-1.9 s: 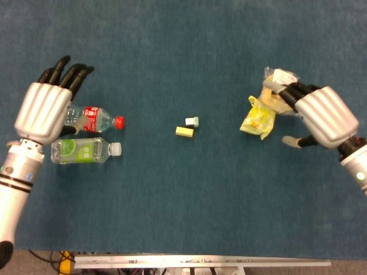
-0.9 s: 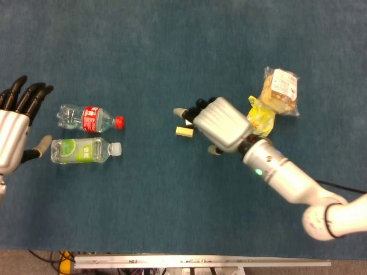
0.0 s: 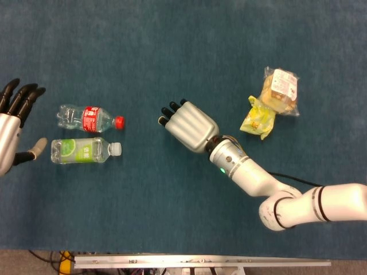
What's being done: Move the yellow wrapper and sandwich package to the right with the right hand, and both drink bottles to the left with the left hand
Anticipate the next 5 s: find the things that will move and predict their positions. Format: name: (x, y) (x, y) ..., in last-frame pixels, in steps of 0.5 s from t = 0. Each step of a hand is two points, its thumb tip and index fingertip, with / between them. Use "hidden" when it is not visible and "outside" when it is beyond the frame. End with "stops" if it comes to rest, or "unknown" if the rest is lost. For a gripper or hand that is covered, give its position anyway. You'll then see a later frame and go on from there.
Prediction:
small yellow block: hidden hidden hidden hidden hidden hidden hidden (198, 131) hidden (188, 164) (195, 173)
right robot hand: (189, 143)/(159, 121) (187, 141)/(161, 121) (186, 139)/(163, 123) (185, 137)/(166, 123) (188, 136)/(172, 123) (195, 135)/(179, 122) (200, 135)/(185, 123) (200, 136)/(186, 125) (199, 141)/(183, 128) (200, 167)/(173, 147) (204, 179)/(171, 161)

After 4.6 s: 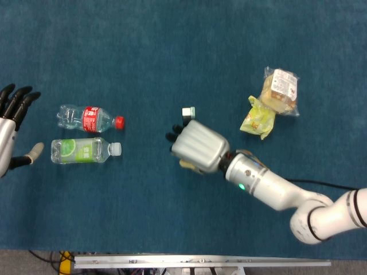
small yellow block: (188, 164) (196, 176) stops
small silver block with pale green end: (189, 113) (189, 113) (189, 113) hidden hidden hidden hidden hidden (178, 158) (181, 166) (183, 176)
left robot hand: (42, 143)/(41, 94) (44, 144)/(44, 95) (44, 144)/(43, 95) (37, 145)/(35, 95) (35, 146)/(32, 96) (34, 147)/(31, 97) (32, 146)/(30, 96) (32, 146)/(29, 97) (35, 147)/(32, 98) (36, 149)/(34, 99) (38, 149)/(35, 100)
right robot hand: (200, 172)/(171, 151) (205, 180)/(171, 163) (204, 154)/(173, 127) (196, 131)/(169, 105) (192, 120)/(169, 97) (190, 119)/(171, 100) (188, 119)/(174, 105) (187, 125)/(172, 110) (186, 153)/(162, 134) (189, 171)/(161, 153) (193, 178)/(163, 160)

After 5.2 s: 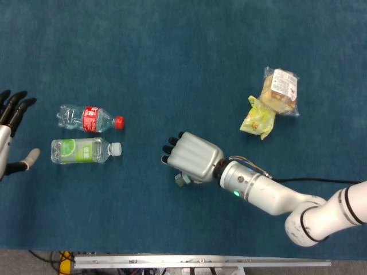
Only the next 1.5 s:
left robot hand: (38, 149)/(36, 100) (35, 145)/(32, 95) (29, 138)/(22, 89) (21, 139)/(13, 90)
right robot hand: (194, 180)/(163, 160) (217, 152)/(191, 127) (269, 123)/(256, 93) (335, 117)/(332, 87)

